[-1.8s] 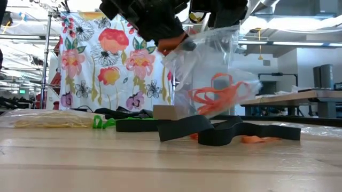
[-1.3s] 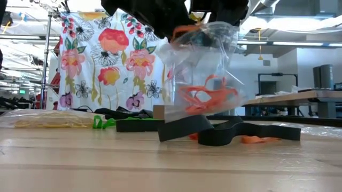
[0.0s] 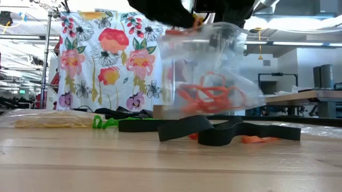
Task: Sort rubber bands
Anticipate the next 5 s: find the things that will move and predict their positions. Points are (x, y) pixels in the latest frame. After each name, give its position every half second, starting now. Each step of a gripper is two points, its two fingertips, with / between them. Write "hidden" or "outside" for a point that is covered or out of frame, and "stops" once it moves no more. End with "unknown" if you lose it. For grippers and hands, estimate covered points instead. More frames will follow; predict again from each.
clear zipper bag with orange bands: (207, 74) (203, 72) (203, 72) (204, 72) (204, 71) (207, 68) (212, 70) (210, 81) (201, 83) (187, 77) (188, 76)
orange rubber band: (186, 28) (185, 14) (199, 8) (198, 9) (199, 8) (199, 5) hidden (175, 12) (169, 14) (188, 24) (190, 29)
robot's left gripper: (201, 32)/(201, 32) (202, 6)/(202, 6) outside (208, 2)/(208, 2) outside outside outside outside (182, 12)/(182, 12) (193, 16)/(193, 16) (197, 18)/(197, 18)
robot's right gripper: (224, 36)/(224, 37) (224, 37)/(224, 37) (227, 35)/(226, 36) (227, 36)/(227, 36) (227, 35)/(227, 36) (233, 32)/(232, 33) (240, 33)/(240, 33) (217, 56)/(217, 57) (208, 58)/(209, 59) (199, 52)/(199, 52) (201, 54)/(201, 54)

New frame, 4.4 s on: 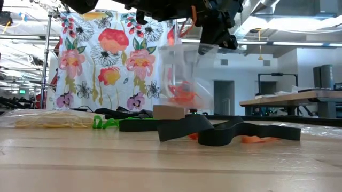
clear zipper bag with orange bands: (187, 77) (187, 76) (188, 75) (189, 75) (191, 75) (196, 77) (199, 77) (200, 76) (209, 61) (235, 30) (245, 33)
orange rubber band: (188, 23) (189, 28) (191, 34) (192, 39) (192, 43) (192, 47) (189, 50) (191, 70) (200, 68) (222, 39) (231, 46)
robot's left gripper: (194, 14)/(194, 14) (195, 20)/(195, 20) (198, 23)/(198, 23) (196, 31)/(196, 31) (196, 34)/(198, 34) (188, 37)/(194, 40) (185, 32)/(188, 39) (180, 39)/(182, 47) (139, 32)/(142, 37) (160, 32)/(165, 36) (181, 50)/(181, 42)
robot's right gripper: (200, 53)/(200, 54) (200, 53)/(200, 54) (200, 45)/(200, 45) (203, 48)/(203, 48) (204, 47)/(204, 47) (207, 46)/(207, 47) (208, 46)/(208, 47) (209, 47)/(209, 47) (223, 35)/(223, 35) outside (263, 0)/(263, 1)

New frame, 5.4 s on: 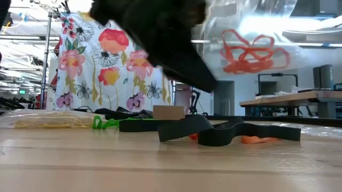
clear zipper bag with orange bands: (251, 35) (271, 39) (282, 41) (290, 43) (280, 38) (273, 54) (260, 74) (258, 74) (255, 74) (253, 76) (251, 76)
orange rubber band: (236, 43) (257, 54) (267, 56) (271, 58) (256, 44) (256, 64) (244, 91) (242, 95) (238, 97) (234, 99) (231, 99)
orange rubber band: (259, 139) (258, 140) (251, 139) (246, 139) (225, 93) hidden (234, 21) (238, 15) (234, 16) (229, 18) (227, 19)
robot's left gripper: (208, 89)/(210, 84) (242, 134)/(250, 139) (236, 134)/(245, 140) (229, 151)/(233, 155) (241, 112)/(241, 112) (212, 7)/(212, 7) (229, 12)/(229, 12) (232, 19)/(232, 19) (235, 17)/(235, 17) (238, 15)/(238, 15) (234, 13)/(234, 13)
robot's right gripper: outside (283, 0)/(283, 1) outside outside outside (299, 0)/(299, 1) (274, 48)/(274, 49) (283, 31)/(283, 32) (279, 33)/(278, 33) (268, 33)/(268, 34) (267, 34)/(267, 35)

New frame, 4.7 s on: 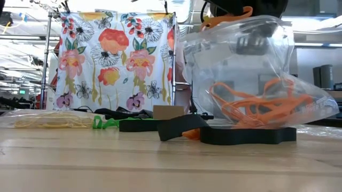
clear zipper bag with orange bands: (252, 76) (251, 75) (250, 73) (249, 73) (248, 72) (247, 72) (247, 71) (261, 55) (284, 27) (287, 34) (290, 39)
orange rubber band: (232, 99) (231, 98) (230, 97) (230, 97) (230, 97) (229, 97) (229, 98) (242, 77) (261, 37) (265, 49) (268, 57)
orange rubber band: (227, 18) (225, 19) (216, 19) (214, 23) (214, 33) (215, 46) (222, 60) (246, 46) (277, 15) (288, 25) (295, 31)
robot's left gripper: (238, 13)/(238, 13) (232, 14)/(232, 14) (221, 9)/(221, 9) (221, 17)/(221, 17) (223, 26)/(223, 26) (225, 26)/(225, 26) (226, 19)/(228, 20) outside (195, 82)/(194, 86) (189, 102)/(188, 106) (204, 102)/(202, 105)
robot's right gripper: (267, 34)/(267, 35) (260, 30)/(260, 31) (261, 27)/(261, 28) (259, 27)/(259, 27) (259, 26)/(259, 27) (256, 25)/(256, 25) (256, 25)/(256, 26) (273, 9)/(273, 10) outside outside outside

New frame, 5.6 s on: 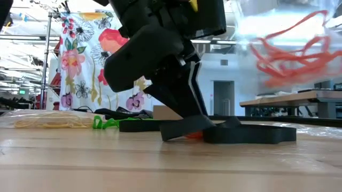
clear zipper bag with orange bands: (292, 40) (292, 40) (293, 39) (283, 46) (263, 60) (255, 64) (252, 64) (250, 64) (253, 67) (256, 69) (259, 70)
orange rubber band: (270, 58) (271, 55) (274, 56) (262, 62) (240, 77) (232, 83) (230, 86) (229, 88) (231, 90) (233, 93) (236, 94)
orange rubber band: (297, 33) (297, 31) (301, 30) (288, 38) (262, 58) (255, 64) (255, 65) (256, 67) (259, 72) (262, 76) (266, 80)
orange rubber band: (196, 134) (194, 135) (192, 112) hidden hidden hidden hidden (247, 15) (251, 46) (254, 77) (258, 102)
robot's left gripper: (201, 120)/(199, 125) (198, 129)/(198, 135) (196, 108)/(196, 108) (155, 53)/(155, 53) outside outside (243, 7)/(243, 7) (245, 7)/(245, 6) (239, 11)/(248, 2) outside outside
robot's right gripper: outside outside outside outside (304, 1)/(304, 2) (284, 29)/(284, 30) (276, 14)/(276, 15) (275, 12)/(275, 13) (275, 12)/(275, 13) (278, 14)/(278, 15) (287, 21)/(287, 22)

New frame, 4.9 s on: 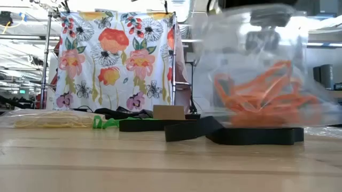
clear zipper bag with orange bands: (259, 71) (275, 41) (284, 27) (270, 36) (246, 47) (242, 37) (238, 34) (237, 34) (237, 34) (238, 33) (240, 29)
orange rubber band: (235, 94) (250, 51) (263, 33) (252, 48) (229, 63) (224, 54) (219, 50) (219, 50) (219, 51) (220, 50) (222, 48)
orange rubber band: (264, 80) (284, 41) (293, 26) (276, 41) (247, 54) (242, 45) (237, 43) (235, 43) (235, 43) (235, 41) (238, 35)
orange rubber band: (256, 104) (275, 62) (283, 45) (268, 58) (242, 70) (237, 62) (231, 59) (230, 59) (231, 59) (232, 58) (237, 54)
robot's left gripper: outside outside (188, 14)/(189, 7) outside (202, 17)/(202, 12) (201, 21)/(202, 16) (202, 15)/(202, 9) (202, 9)/(202, 6) (202, 6)/(202, 6) stops
robot's right gripper: (284, 22)/(284, 23) outside outside outside (266, 13)/(266, 14) (262, 7)/(262, 7) (258, 5)/(258, 5) (257, 5)/(257, 5) (257, 5)/(257, 5) (257, 5)/(257, 5) outside

